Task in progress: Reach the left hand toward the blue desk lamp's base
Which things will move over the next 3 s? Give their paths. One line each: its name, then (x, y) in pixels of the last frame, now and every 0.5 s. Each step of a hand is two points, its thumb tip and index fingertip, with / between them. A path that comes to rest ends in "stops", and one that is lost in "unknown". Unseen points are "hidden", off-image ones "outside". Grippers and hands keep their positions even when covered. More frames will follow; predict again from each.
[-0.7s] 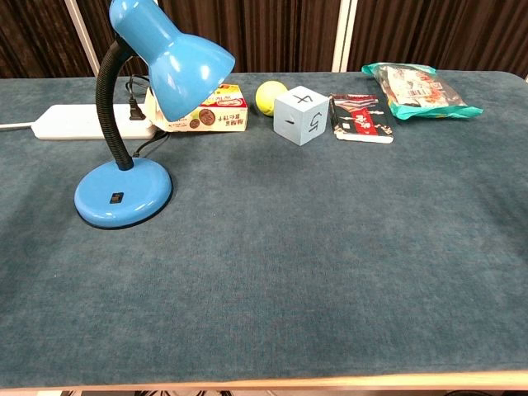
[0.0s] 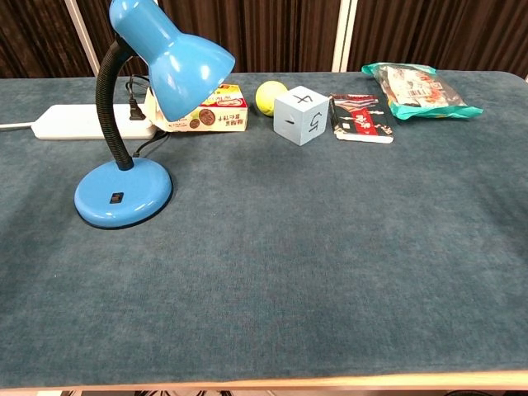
left robot hand: outside outside (27, 215)/(73, 158) (57, 232)/(102, 180) (74, 249)/(120, 197) (75, 252)/(119, 197) (77, 246)/(118, 187)

